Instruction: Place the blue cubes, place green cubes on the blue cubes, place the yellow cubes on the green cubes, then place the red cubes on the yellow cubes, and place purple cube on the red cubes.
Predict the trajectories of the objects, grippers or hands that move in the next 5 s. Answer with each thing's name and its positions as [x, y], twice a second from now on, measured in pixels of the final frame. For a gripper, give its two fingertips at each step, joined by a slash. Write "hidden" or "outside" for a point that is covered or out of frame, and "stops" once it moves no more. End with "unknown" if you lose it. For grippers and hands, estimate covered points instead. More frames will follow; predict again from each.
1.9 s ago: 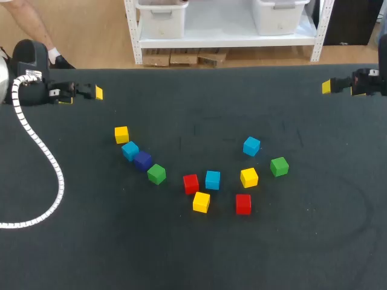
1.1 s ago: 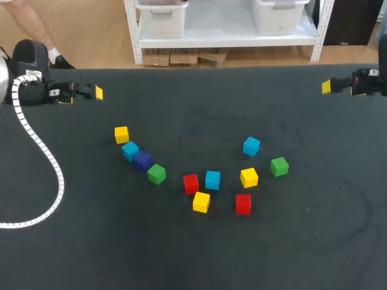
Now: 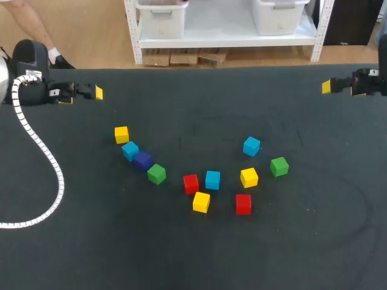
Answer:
robot's right gripper: [325, 91]/[352, 93] [325, 91]/[352, 93] [320, 91]/[346, 91] [310, 99]/[332, 83] [306, 121]/[315, 94] [316, 128]/[309, 97] [319, 121]/[302, 93] [296, 131]/[266, 107] [271, 144]/[233, 126] [244, 153]/[205, 141] [233, 161]/[196, 151]

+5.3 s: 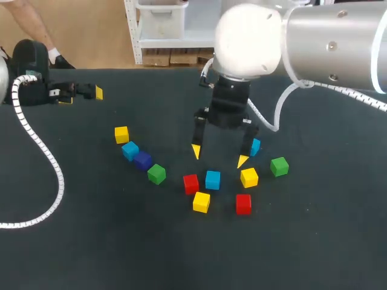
light blue cube: [213, 180] [213, 180] [213, 180] [210, 174] [206, 165] [202, 156] [198, 150] [194, 146] [200, 146] stops
robot's right gripper: [235, 166]/[198, 158] [227, 173]/[201, 167] [223, 177]/[201, 173] [220, 181]/[202, 178] [215, 178]/[203, 175] [209, 158]/[199, 152] [198, 155]/[193, 147] [196, 151]/[197, 142] [202, 150]/[204, 141] stops

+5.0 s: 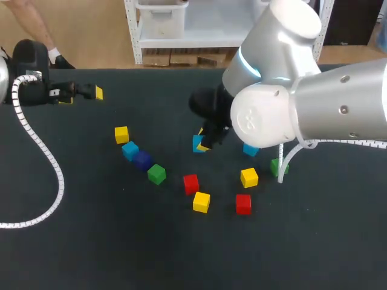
robot's right gripper: [201, 148]/[202, 139] [199, 151]/[200, 142] [199, 149]/[200, 140] [200, 150]/[201, 141] [200, 155]/[202, 134] [216, 146]/[223, 121] [237, 151]/[249, 126] [247, 157]/[261, 132] [249, 159]/[262, 138] [251, 153]/[257, 144] [248, 150]/[252, 142]

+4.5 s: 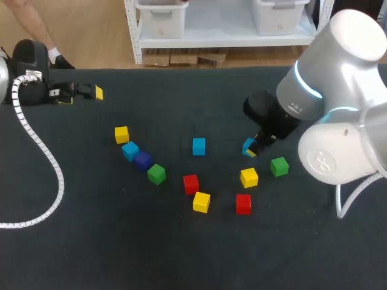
light blue cube: [250, 147] [245, 144] [235, 142] [223, 142] [219, 142] [216, 146] stops
robot's right gripper: [251, 153]/[257, 144] [248, 150]/[252, 142] [237, 145]/[238, 136] [225, 146]/[225, 137] [221, 146]/[221, 137] [219, 151]/[219, 142] stops

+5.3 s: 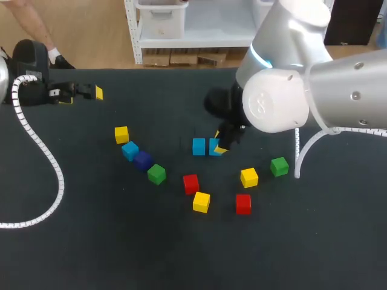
robot's left gripper: [71, 99]/[99, 96] [71, 99]/[99, 96] [71, 99]/[99, 96] [71, 99]/[99, 96] [71, 99]/[99, 96] [71, 99]/[99, 96] [73, 99]/[101, 101] [73, 97]/[89, 113] [88, 94]/[92, 120] [92, 91]/[92, 118] [121, 116]/[106, 143]
robot's right gripper: [218, 151]/[218, 142] [219, 152]/[219, 141] [221, 158]/[220, 133] [244, 148]/[241, 123] [276, 145]/[270, 121] [293, 145]/[285, 121] stops

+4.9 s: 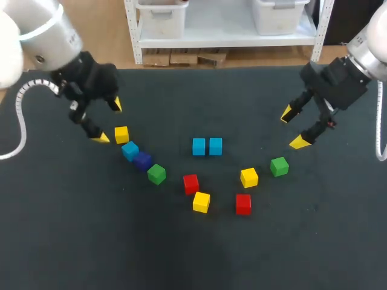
light blue cube: [130, 151] [130, 151] [130, 151] [130, 151] [130, 151] [133, 150] [143, 139] [155, 132] [169, 137] [175, 144] [179, 146]
robot's left gripper: [117, 110]/[105, 138] [126, 127]/[102, 152] [136, 135]/[109, 156] [142, 139]/[115, 159] [139, 143]/[120, 156] [134, 146]/[125, 153] [139, 124]/[133, 132] [154, 127]/[151, 135] [168, 130]/[167, 138] [175, 139]/[174, 148] [178, 140]/[177, 149]

